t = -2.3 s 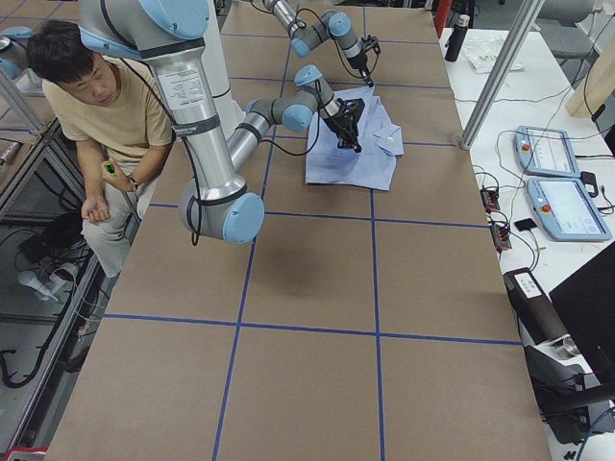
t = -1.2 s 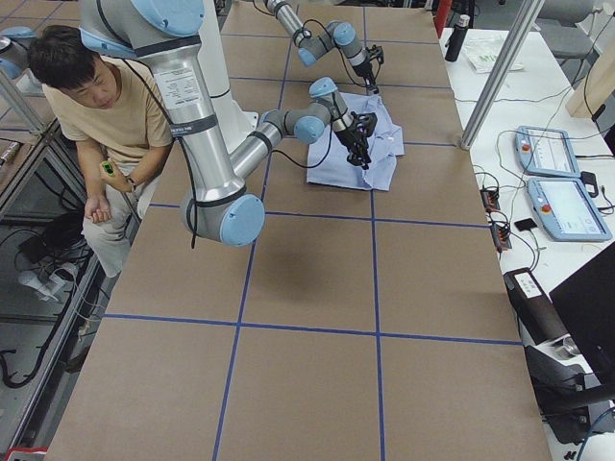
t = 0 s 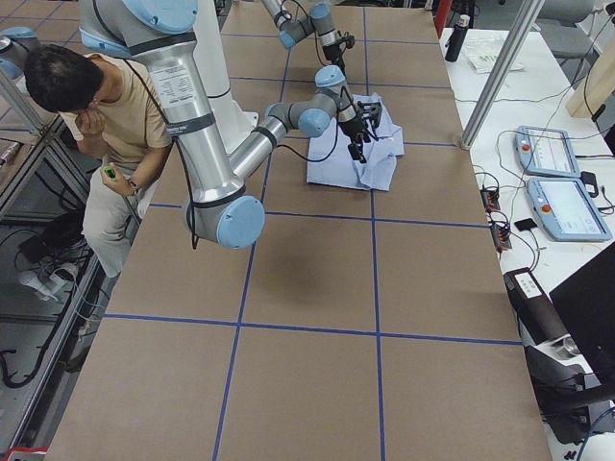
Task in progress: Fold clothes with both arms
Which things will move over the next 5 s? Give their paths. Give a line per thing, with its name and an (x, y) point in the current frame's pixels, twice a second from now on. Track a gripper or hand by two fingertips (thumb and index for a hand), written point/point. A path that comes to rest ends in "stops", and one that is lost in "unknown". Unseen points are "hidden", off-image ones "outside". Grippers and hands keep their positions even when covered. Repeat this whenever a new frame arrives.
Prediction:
light blue shirt: (353, 143) (353, 143) (353, 143) (351, 140) (349, 133) (360, 127) (372, 121) stops
robot's left gripper: (345, 80)/(341, 87) (332, 92)/(328, 98) (326, 97)/(324, 101) (324, 95)/(323, 96) (331, 86)/(331, 86) (379, 77)/(379, 77) (416, 85)/(416, 86) (415, 78)/(413, 85) (403, 69)/(400, 79) stops
robot's right gripper: (368, 143)/(364, 162) (368, 144)/(364, 162) (368, 143)/(364, 162) (368, 143)/(364, 162) (367, 142)/(363, 161) (366, 141)/(362, 160) (361, 136)/(356, 155) (350, 125)/(343, 144) (334, 128)/(324, 145) (331, 136)/(322, 148) (329, 141)/(323, 150)

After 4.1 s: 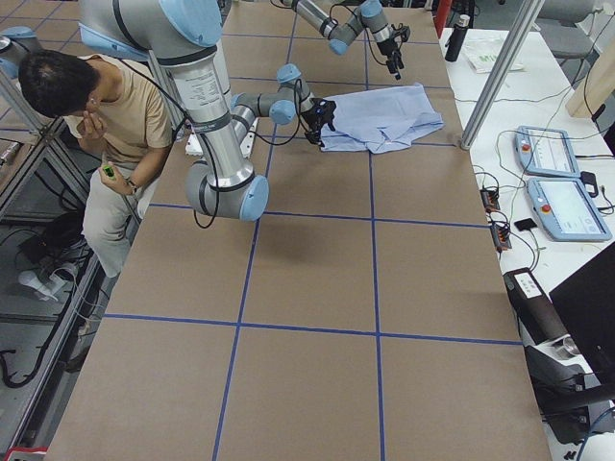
light blue shirt: (376, 119) (376, 119) (376, 119) (376, 119) (376, 119) (376, 119) (366, 124) (354, 129) (346, 134) stops
hand on the left: (92, 113)/(85, 113) (92, 113)/(84, 114) (92, 113)/(82, 115) (89, 117)/(80, 120) (81, 131)/(73, 138) (69, 154)/(70, 162) (66, 158)/(70, 165) (66, 156)/(71, 162) (65, 151)/(70, 156) (66, 137)/(67, 144) (66, 124)/(64, 131)
robot's left gripper: (402, 69)/(399, 80) (400, 70)/(398, 80) (400, 71)/(398, 80) (400, 71)/(397, 80) (400, 71)/(397, 80) (400, 71)/(397, 80) (400, 70)/(398, 80) (399, 72)/(397, 81) (399, 72)/(396, 81) (397, 73)/(394, 82) (373, 59)/(369, 66)
robot's right gripper: (333, 130)/(323, 146) (330, 139)/(323, 148) (329, 142)/(322, 151) (328, 145)/(322, 152) (327, 146)/(323, 151) (325, 146)/(325, 146) (318, 147)/(318, 148) (294, 147)/(294, 147) (289, 145)/(286, 151) (315, 123)/(310, 140) (331, 111)/(329, 127)

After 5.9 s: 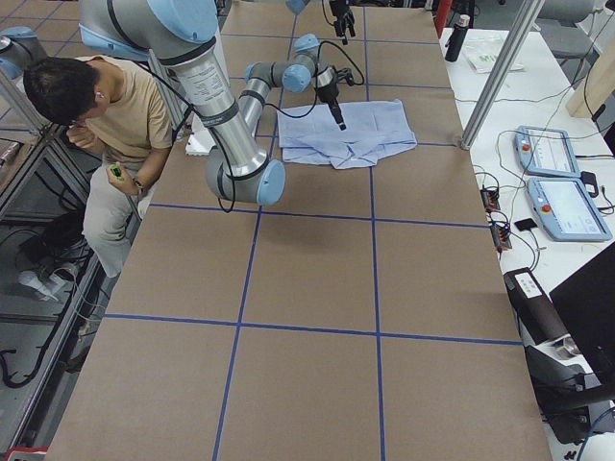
hand on the left: (71, 127)/(68, 134) (75, 124)/(70, 132) (75, 125)/(70, 133) (75, 126)/(67, 133) (89, 105)/(67, 121) (84, 113)/(68, 131) (84, 114)/(69, 132) (84, 113)/(70, 131) (85, 115)/(72, 128) (86, 118)/(74, 126) (79, 120)/(69, 125)
robot's right gripper: (340, 119)/(344, 129) (345, 116)/(351, 121) (338, 118)/(346, 121) (333, 126)/(342, 127) (329, 129)/(338, 129) (329, 132)/(338, 131) (331, 135)/(340, 133) (343, 155)/(353, 152) (352, 164)/(365, 162) (351, 133)/(360, 136) (338, 129)/(346, 131)

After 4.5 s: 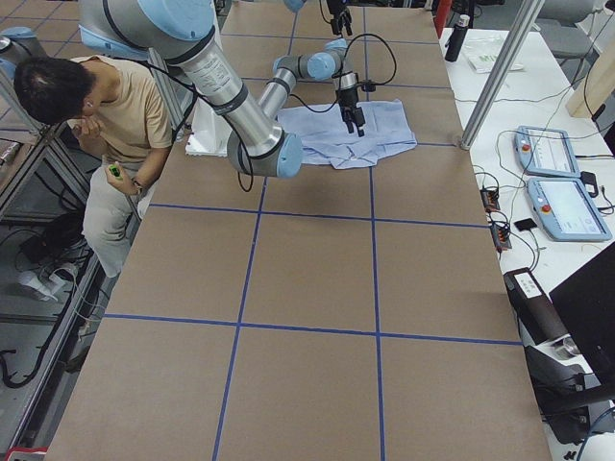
hand on the left: (86, 118)/(74, 126) (78, 120)/(68, 125) (71, 121)/(62, 125) (68, 123)/(60, 125) (68, 125)/(60, 126) (68, 126)/(61, 127) (68, 128)/(61, 129) (68, 130)/(60, 129) (66, 132)/(58, 131) (67, 144)/(63, 146) (71, 163)/(75, 171)
robot's right gripper: (351, 132)/(360, 135) (338, 129)/(345, 131) (333, 129)/(340, 130) (332, 129)/(338, 129) (331, 130)/(335, 131) (333, 132)/(334, 132) (335, 130)/(335, 130) (342, 140)/(342, 140) (339, 159)/(339, 159) (346, 153)/(350, 156) (341, 127)/(345, 140)

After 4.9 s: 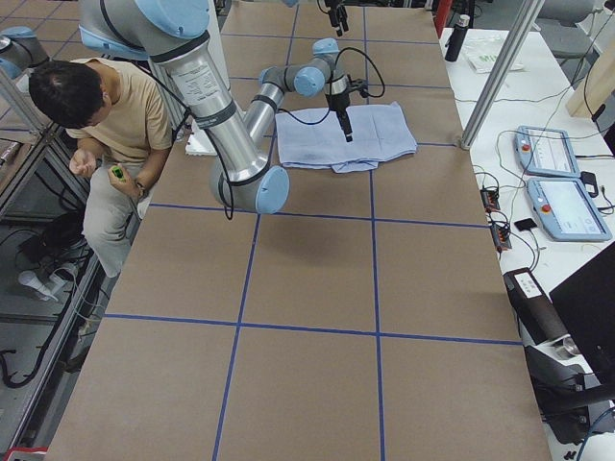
hand on the left: (71, 164)/(76, 173) (73, 150)/(72, 155) (74, 135)/(69, 137) (76, 130)/(68, 130) (77, 133)/(70, 133) (78, 135)/(71, 135) (78, 137)/(71, 136) (75, 137)/(67, 136) (76, 139)/(69, 140) (80, 143)/(75, 148) (80, 140)/(68, 147)
robot's left gripper: (345, 33)/(340, 37) (330, 46)/(329, 48) (311, 68)/(313, 70) (295, 93)/(300, 97) (287, 104)/(292, 108) (283, 109)/(286, 112) (278, 114)/(281, 117) stops
robot's right gripper: (343, 129)/(348, 141) (332, 124)/(332, 142) (330, 128)/(327, 148) (327, 129)/(324, 149) (326, 129)/(323, 149) (326, 129)/(323, 149) (325, 129)/(322, 149) (325, 129)/(322, 149) (323, 129)/(320, 149) (314, 134)/(310, 152) (299, 140)/(292, 152)

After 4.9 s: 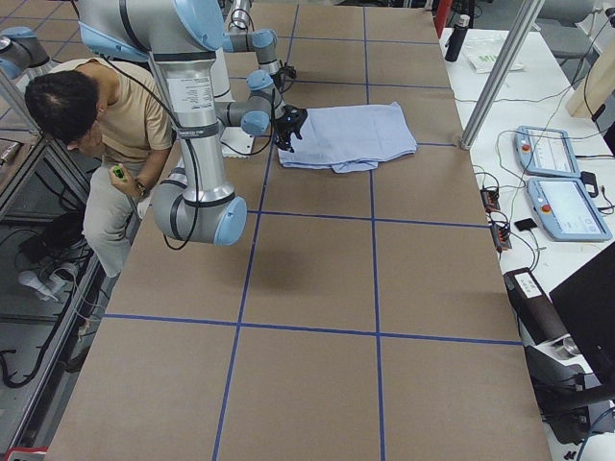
hand on the left: (80, 140)/(68, 147) (81, 141)/(71, 147) (83, 143)/(73, 148) (80, 145)/(72, 150) (72, 147)/(69, 155) (64, 150)/(66, 160) (64, 164)/(69, 174) (72, 188)/(78, 197) (79, 211)/(86, 220) (77, 206)/(85, 215) (72, 192)/(80, 200)
robot's right gripper: (301, 139)/(294, 152) (289, 144)/(280, 155) (290, 146)/(282, 157) (289, 147)/(280, 157) (289, 148)/(280, 158) (290, 145)/(281, 155) (289, 145)/(281, 155) (289, 147)/(282, 155) (288, 146)/(283, 151) (289, 148)/(288, 150) (293, 147)/(285, 156)

